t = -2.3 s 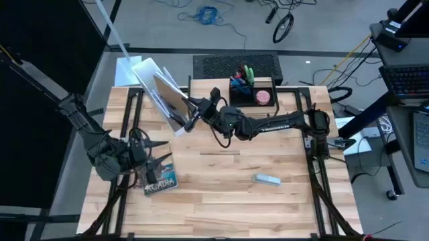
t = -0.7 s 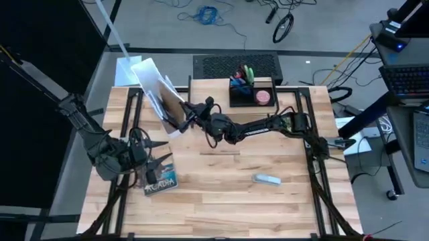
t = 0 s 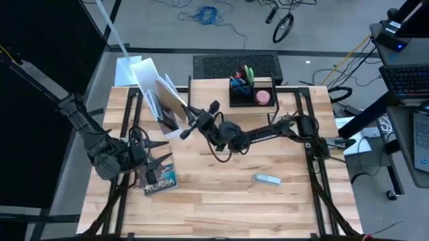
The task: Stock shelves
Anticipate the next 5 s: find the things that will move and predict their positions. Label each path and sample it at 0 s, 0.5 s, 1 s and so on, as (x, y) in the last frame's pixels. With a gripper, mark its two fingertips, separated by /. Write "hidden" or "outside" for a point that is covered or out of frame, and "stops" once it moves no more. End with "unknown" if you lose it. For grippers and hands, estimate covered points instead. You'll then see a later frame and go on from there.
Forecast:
Acadia notebook: (172, 98) (170, 93) (165, 87) (164, 87) (170, 82) (171, 88) (171, 98) (170, 105) (169, 111) (168, 112) (165, 114)
left gripper: (169, 142)/(172, 153) (164, 134)/(168, 145) (158, 127)/(162, 139) (157, 129)/(159, 142) (156, 130)/(158, 143) stops
right gripper: (181, 105)/(183, 104) (180, 103)/(182, 102) (178, 98)/(180, 96) (178, 92)/(180, 90) (182, 87)/(184, 86) (180, 93)/(182, 92) (177, 101)/(180, 99) (177, 106)/(179, 105) (176, 111)/(178, 109) (176, 117)/(178, 115) (174, 120)/(176, 118)

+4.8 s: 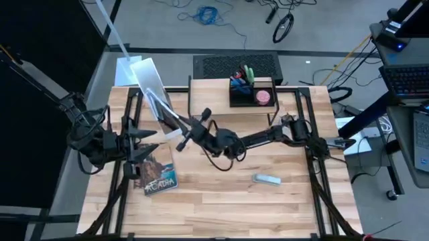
Acadia notebook: (167, 112) (161, 116) (157, 124) (160, 125) (164, 122) (168, 134) (167, 146) (168, 154) (170, 160) (172, 166) (168, 166)
white file holder: (155, 98) (152, 98) (148, 100) (144, 102) stops
dark illustrated notebook: (162, 112) (158, 113) (150, 114) (143, 115) stops
left gripper: (158, 133)/(160, 145) (158, 133)/(160, 145) (158, 133)/(160, 145) (158, 133)/(160, 145) (160, 134)/(161, 146) (165, 144)/(166, 155) (168, 154)/(168, 165) (168, 161)/(167, 173) (167, 167)/(164, 178) (165, 173)/(162, 183) (163, 170)/(160, 180)
right gripper: (177, 118)/(179, 116) (170, 124)/(172, 121) (166, 132)/(167, 129) (169, 131)/(171, 129) (173, 129)/(175, 126) (174, 141)/(176, 138) (175, 154)/(177, 151) (179, 162)/(180, 159) (184, 166)/(185, 163) (189, 170)/(191, 167) (186, 169)/(187, 165)

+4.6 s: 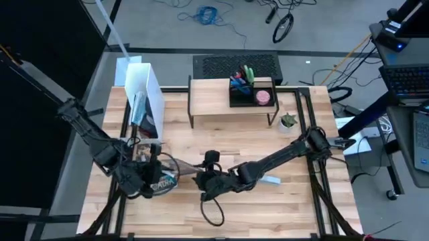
Acadia notebook: (172, 167) (167, 166) (162, 165) (159, 159) (157, 145) (160, 132) (161, 125) (162, 118) (164, 108) stops
left gripper: (165, 174)/(162, 184) (163, 169)/(159, 179) (161, 164)/(157, 175) (154, 153)/(151, 164) (142, 136)/(141, 144) (139, 123)/(138, 131) (137, 121)/(135, 128) (138, 125)/(136, 131) (142, 129)/(139, 134) (145, 130)/(142, 134) (147, 128)/(145, 133)
right gripper: (190, 171)/(192, 167) (185, 168)/(186, 165) (180, 166)/(180, 163) (175, 160)/(176, 157) (172, 149)/(173, 147) (165, 140)/(167, 138) (165, 135)/(168, 134) (167, 132)/(169, 130) (167, 127)/(169, 125) (166, 126)/(167, 123) (164, 126)/(165, 124)

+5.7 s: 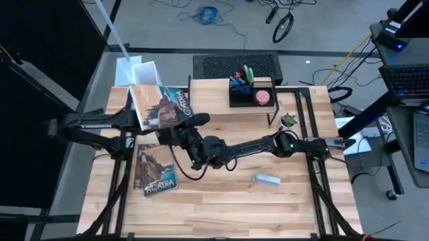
Acadia notebook: (162, 107) (165, 103) (158, 99) (157, 100) (158, 104) (158, 108) stops
left gripper: (150, 126)/(149, 131) (153, 113)/(152, 116) (135, 102)/(135, 105) (131, 100)/(130, 102) stops
right gripper: (161, 127)/(162, 125) (159, 120)/(161, 118) (158, 108)/(160, 106) (157, 108)/(159, 106) (156, 111)/(158, 110) (154, 110)/(157, 109) (153, 110)/(155, 108) (152, 115)/(155, 113) (153, 120)/(156, 119) (154, 126)/(158, 124) (159, 130)/(168, 126)

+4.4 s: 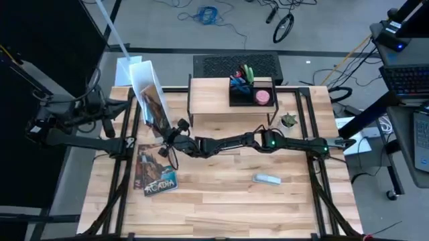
Acadia notebook: (158, 170) (158, 170) (158, 170) (158, 171) (158, 171) (158, 171) (158, 171) (158, 171) (163, 176) (170, 183) (170, 184)
left gripper: (131, 102)/(130, 104) (131, 102)/(130, 104) (131, 102)/(130, 104) (131, 102)/(130, 104) (137, 110)/(136, 112) (151, 130)/(150, 133) (154, 154)/(152, 157) (153, 172)/(151, 174) (161, 182)/(159, 184) (167, 188)/(164, 192) (158, 186)/(155, 199)
right gripper: (153, 125)/(156, 124) (158, 129)/(166, 126) (161, 130)/(170, 124) (158, 131)/(167, 127) (161, 141)/(168, 135) (172, 159)/(176, 150) (185, 176)/(187, 165) (193, 189)/(196, 177) (197, 197)/(199, 185) (199, 197)/(201, 186) (196, 189)/(197, 178)

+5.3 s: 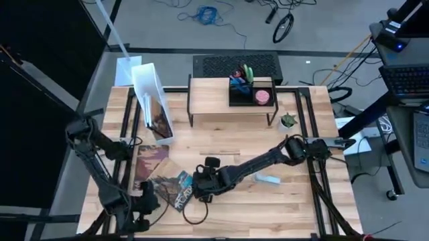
Acadia notebook: (170, 184) (171, 184) (172, 183) (174, 181) (178, 179) (181, 176) (184, 174) (183, 181) (182, 186) (180, 188) (182, 191)
left gripper: (149, 184)/(148, 205) (153, 182)/(156, 202) (154, 180)/(157, 199) (157, 178)/(160, 197) (160, 176)/(164, 194) (162, 175)/(166, 192) (163, 175)/(166, 191) (171, 178)/(170, 190) (177, 181)/(174, 189) (180, 185)/(178, 189) (186, 189)/(184, 192)
right gripper: (192, 187)/(194, 176) (194, 187)/(196, 176) (194, 186)/(196, 176) (193, 186)/(195, 175) (190, 186)/(193, 173) (190, 183)/(193, 172) (194, 177)/(198, 169) (196, 183)/(200, 175) (200, 188)/(204, 180) (207, 194)/(210, 183) (203, 202)/(206, 191)

